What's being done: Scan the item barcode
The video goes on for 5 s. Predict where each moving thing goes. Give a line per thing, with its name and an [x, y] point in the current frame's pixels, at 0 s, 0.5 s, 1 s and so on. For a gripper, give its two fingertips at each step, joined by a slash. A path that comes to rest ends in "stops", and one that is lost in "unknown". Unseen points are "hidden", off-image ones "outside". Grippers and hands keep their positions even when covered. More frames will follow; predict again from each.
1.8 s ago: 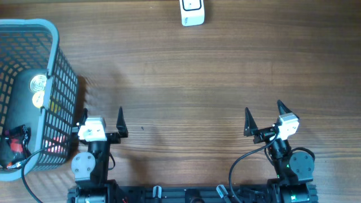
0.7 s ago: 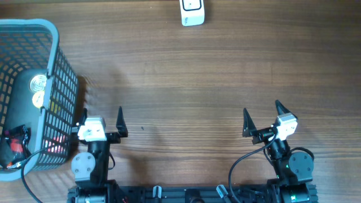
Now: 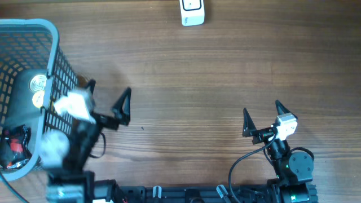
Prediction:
yellow gum bottle: [43, 100] [43, 100] [43, 100] [43, 100] [43, 100] [43, 101] [45, 101] [45, 101] [45, 100] [9, 80] [24, 53]
robot's left gripper: [95, 80]/[127, 87] [68, 21]/[106, 28] [25, 24]/[66, 15] outside/[5, 27] [13, 91]/[28, 62] [39, 113]/[51, 86] [43, 118]/[52, 92] [45, 112]/[50, 97] [44, 110]/[49, 97] [3, 93]/[5, 75] outside

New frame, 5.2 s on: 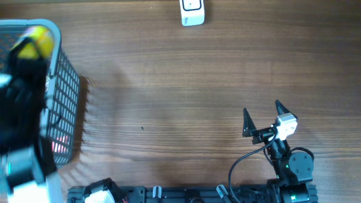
yellow gum bottle: [36, 42] [140, 52] [147, 69] [150, 76] hidden hidden [149, 77] stops
robot's left gripper: [34, 54]/[35, 38] [131, 56]/[143, 47] [143, 77]/[156, 73] [143, 77]/[157, 73] [139, 85]/[160, 75] [141, 77]/[166, 65] [3, 80]/[24, 44] outside/[14, 55] [28, 93]/[45, 70] [26, 89]/[43, 67] [34, 95]/[51, 75]

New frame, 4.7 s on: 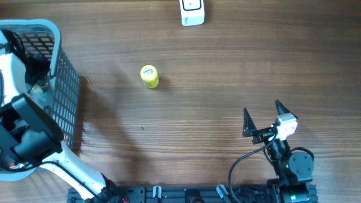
small tin can: [41, 85] [41, 85] [41, 85] hidden hidden hidden [129, 25] [155, 44] [193, 70] hidden hidden
robot's left gripper: [30, 92]/[47, 71] [38, 97]/[53, 78] [40, 94]/[50, 80] [27, 88]/[38, 73] outside/[11, 52] [8, 53]/[17, 33] [86, 27]/[97, 12] [165, 47]/[180, 37] [186, 73]/[203, 68] [183, 84]/[199, 81] [179, 80]/[196, 81]

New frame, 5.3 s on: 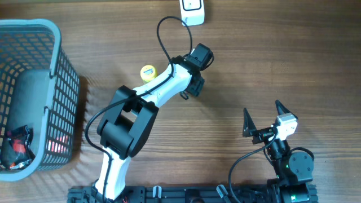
red and white packet: [57, 144] [57, 144] [57, 144] [57, 144] [57, 144] [57, 144] [57, 144] [59, 145] [68, 148] stops
black and red pouch: [20, 147] [20, 147] hidden hidden hidden hidden hidden [23, 148] [34, 150] stops
robot's left gripper: [175, 76]/[194, 87] [175, 72]/[192, 90] [186, 54]/[212, 72] outside/[23, 42] outside/[5, 81] [31, 128]/[35, 98] [50, 135]/[51, 107] [52, 140]/[55, 113] [33, 151]/[32, 122] [37, 150]/[39, 121] [45, 154]/[50, 126]

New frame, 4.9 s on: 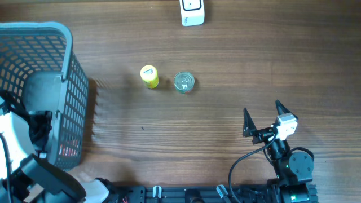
red and white packet: [68, 148] [68, 148] [68, 148] [66, 145] [63, 141] [54, 128] [50, 102] [68, 59] [86, 15] [157, 33] [196, 70]
robot's left gripper: [44, 154]/[49, 125] [52, 153]/[57, 125] [57, 157]/[61, 129] [66, 161]/[69, 135] [66, 153]/[67, 138] [47, 138]/[48, 124] [43, 110]/[44, 97] [49, 53]/[50, 38] [82, 17]/[86, 1] [149, 35]/[158, 28] [191, 67]/[203, 66]

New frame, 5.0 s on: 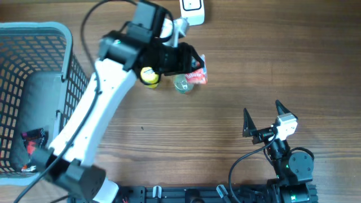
red and white packet: [196, 70] [206, 92] [209, 94] [212, 105] [204, 118] [201, 120] stops
robot's left gripper: [191, 67]/[203, 66] [204, 85]/[212, 88] [208, 87]/[214, 91] [212, 97]/[217, 100] [213, 98]/[222, 102] [207, 74]/[222, 76] [170, 42]/[199, 39] [39, 41]/[71, 15] outside/[1, 76] outside outside

